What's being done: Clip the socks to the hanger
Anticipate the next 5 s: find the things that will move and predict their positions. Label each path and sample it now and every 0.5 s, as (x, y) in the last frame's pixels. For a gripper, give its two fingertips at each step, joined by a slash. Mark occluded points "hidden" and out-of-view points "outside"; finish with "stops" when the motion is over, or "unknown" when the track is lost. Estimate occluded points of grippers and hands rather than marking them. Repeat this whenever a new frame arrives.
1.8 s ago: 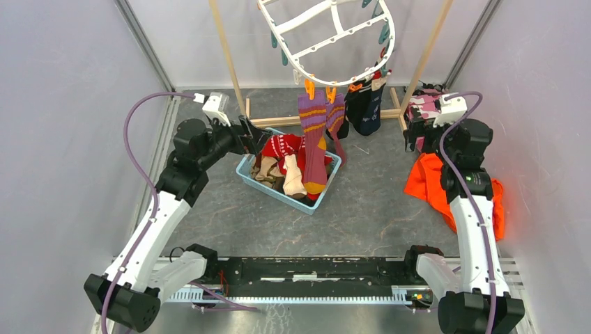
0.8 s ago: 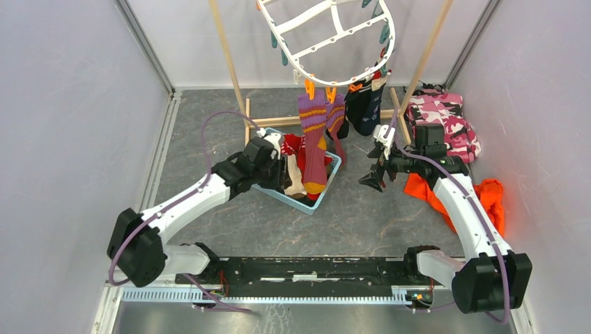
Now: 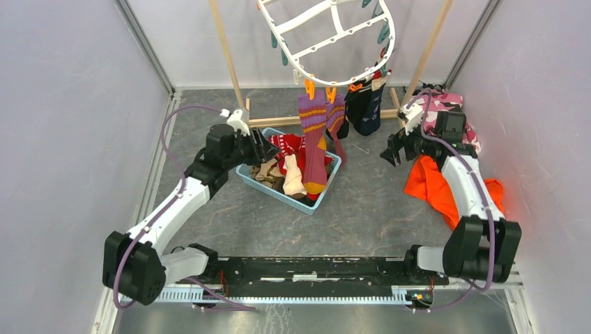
white round clip hanger: (327, 28) (327, 28) (328, 27) (329, 26) (331, 26) (325, 24) (319, 21) (313, 20) stops
purple striped sock: (314, 140) (314, 140) (324, 135) (336, 128) (351, 122) (359, 115) (366, 108) (365, 104) (362, 109) (347, 117) (341, 119)
purple striped sock: (336, 122) (336, 122) (342, 119) (349, 116) (358, 113) (367, 107) (374, 102) (373, 100) (368, 104) (357, 106) (354, 106)
dark navy Christmas sock: (371, 103) (371, 103) (376, 99) (381, 94) (387, 87) (364, 70) (338, 52) (320, 46) (339, 43) (354, 53) (360, 58)
dark navy Christmas sock: (357, 107) (357, 107) (363, 104) (369, 101) (377, 96) (369, 85) (360, 73) (345, 69) (355, 71) (361, 81) (364, 85)
robot's left gripper: (270, 151)/(279, 149) (263, 140)/(271, 139) (246, 140)/(256, 139) (240, 149)/(250, 148) (241, 150)/(250, 149) (245, 150)/(254, 149) (248, 148)/(257, 147) (250, 148)/(259, 147) (250, 147)/(260, 147) (252, 144)/(268, 143) (271, 157)/(282, 155)
robot's right gripper: (380, 154)/(396, 140) (335, 156)/(339, 144) (283, 155)/(285, 149) (316, 136)/(320, 130) (352, 119)/(357, 115) (375, 110)/(381, 106) (395, 95)/(401, 91) (395, 87)/(406, 82) (396, 93)/(409, 87) (380, 124)/(395, 109) (367, 164)/(376, 146)

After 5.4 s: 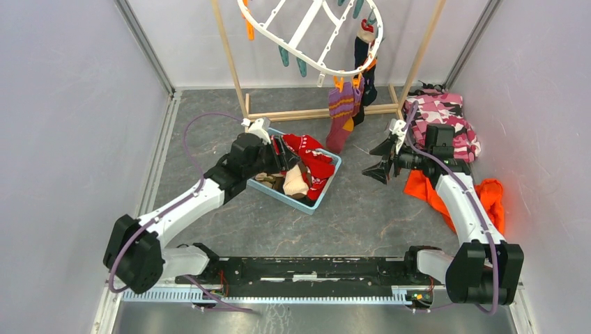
red sock with white pattern: (290, 148) (290, 147) (289, 146) (290, 146) (298, 148) (306, 149) (315, 149) (335, 151) (338, 166) (331, 165) (324, 165)
robot's left gripper: (286, 160)/(299, 158) (285, 140)/(295, 135) (292, 143)/(292, 143) (282, 137)/(282, 137) (290, 141)/(290, 141) (305, 140)/(305, 140) (308, 142)/(308, 142) (298, 143)/(305, 142) (309, 155)/(311, 153) (323, 154)/(323, 152) (322, 156)/(322, 156)
robot's right gripper: (363, 171)/(370, 152) (362, 172)/(370, 153) (362, 172)/(370, 153) (362, 173)/(370, 154) (355, 175)/(358, 152) (330, 165)/(334, 141) (328, 140)/(328, 140) (344, 128)/(344, 128) (340, 142)/(340, 142) (332, 150)/(332, 150) (336, 158)/(335, 151)

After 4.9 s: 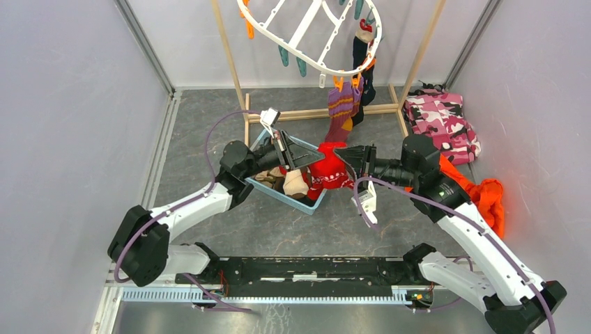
red sock with white pattern: (330, 166) (309, 163) (310, 169) (314, 170) (316, 170) (319, 173) (319, 173) (315, 172) (301, 168) (295, 160) (294, 155)
robot's left gripper: (324, 154)/(324, 154) (305, 151)/(305, 151) (306, 159)/(306, 159) (311, 159)/(311, 159) (304, 159)/(310, 179) (311, 161)/(314, 172) (315, 164)/(316, 168) (309, 161)/(309, 161) (297, 149)/(297, 149) (289, 135)/(289, 135) (293, 131)/(293, 131)
robot's right gripper: (333, 153)/(333, 152) (336, 172)/(341, 145) (322, 171)/(329, 145) (321, 158)/(322, 155) (325, 161)/(325, 161) (324, 167)/(324, 167) (324, 167)/(324, 167) (324, 173)/(326, 148) (322, 143)/(331, 115) (318, 112)/(327, 100) (318, 96)/(329, 84)

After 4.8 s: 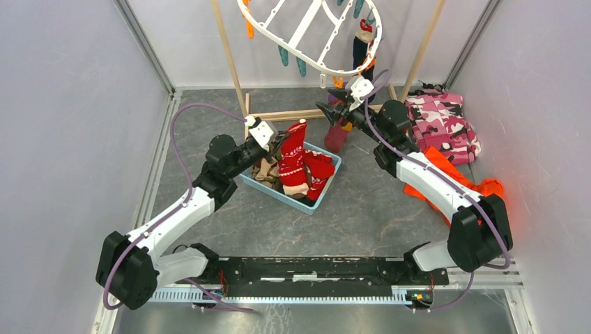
purple striped sock: (339, 118) (339, 118) (341, 118) (350, 116) (360, 112) (360, 113) (355, 114) (351, 115) (346, 117) (341, 118) (337, 118)
purple striped sock: (353, 106) (353, 106) (354, 106) (359, 106) (367, 107) (366, 107) (363, 107) (359, 107) (356, 107) stops
dark navy Christmas sock: (363, 59) (363, 59) (362, 58) (353, 51) (336, 49) (336, 48) (342, 49) (348, 49) (353, 52) (359, 57) (361, 59)
dark navy Christmas sock: (366, 85) (366, 85) (365, 84) (362, 79) (353, 73) (353, 72) (357, 73) (360, 74) (362, 77) (365, 83) (364, 85)
red sock with white pattern: (294, 156) (295, 154) (298, 152) (301, 149) (305, 149) (307, 150) (309, 151) (312, 152) stops
robot's left gripper: (291, 132)/(291, 132) (296, 130)/(296, 130) (298, 127)/(298, 127) (300, 124)/(300, 124) (304, 123)/(304, 123) (311, 126)/(311, 126) stops
robot's right gripper: (318, 102)/(328, 89) (320, 89)/(333, 78) (316, 85)/(330, 75) (315, 80)/(331, 70) (327, 79)/(345, 68) (333, 89)/(354, 72) (338, 101)/(358, 81) (343, 102)/(361, 83) (340, 115)/(353, 92) (325, 138)/(329, 115) (323, 132)/(323, 127)

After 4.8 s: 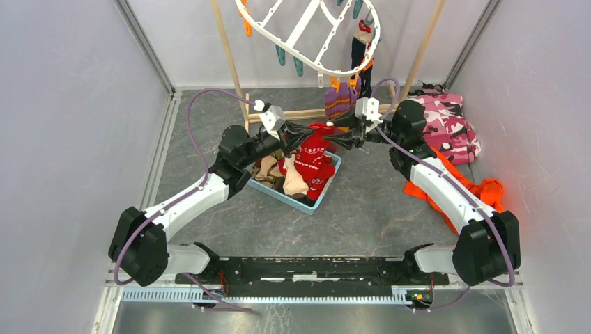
red sock with white pattern: (314, 152) (316, 147) (319, 141) (321, 137) (322, 134) (322, 134) (322, 134) (322, 134) (323, 131) (325, 128) (326, 123)
robot's left gripper: (315, 128)/(315, 128) (313, 125)/(315, 129) (297, 95)/(310, 114) (304, 82)/(315, 98) (311, 72)/(320, 86) (319, 66)/(325, 78) (324, 66)/(328, 77) (330, 69)/(333, 78) (333, 70)/(334, 73) stops
robot's right gripper: (323, 136)/(324, 123) (324, 125)/(324, 125) (336, 115)/(336, 115) (338, 107)/(338, 107) (337, 103)/(337, 103) (337, 103)/(337, 103) (337, 103)/(337, 103) (337, 103)/(337, 103) (337, 103)/(337, 103) (341, 101)/(341, 101) (340, 90)/(340, 90)

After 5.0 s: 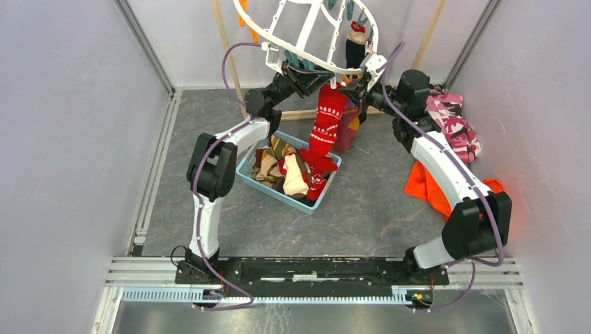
red sock with white pattern: (327, 120) (329, 114) (331, 110) stops
robot's left gripper: (334, 69)/(334, 72) (334, 69)/(334, 72) (334, 69)/(334, 73) (333, 68)/(334, 78) (326, 75)/(328, 84) (312, 93)/(317, 102) (285, 108)/(299, 119) (277, 140)/(292, 144) (296, 163)/(308, 155) (300, 160)/(312, 149) (304, 161)/(312, 154)
robot's right gripper: (340, 88)/(340, 88) (337, 88)/(337, 88) (338, 87)/(338, 87) (338, 87)/(338, 87) (338, 95)/(341, 89) (341, 108)/(350, 92) (356, 139)/(368, 114) (366, 172)/(376, 150) (364, 180)/(373, 159) stops

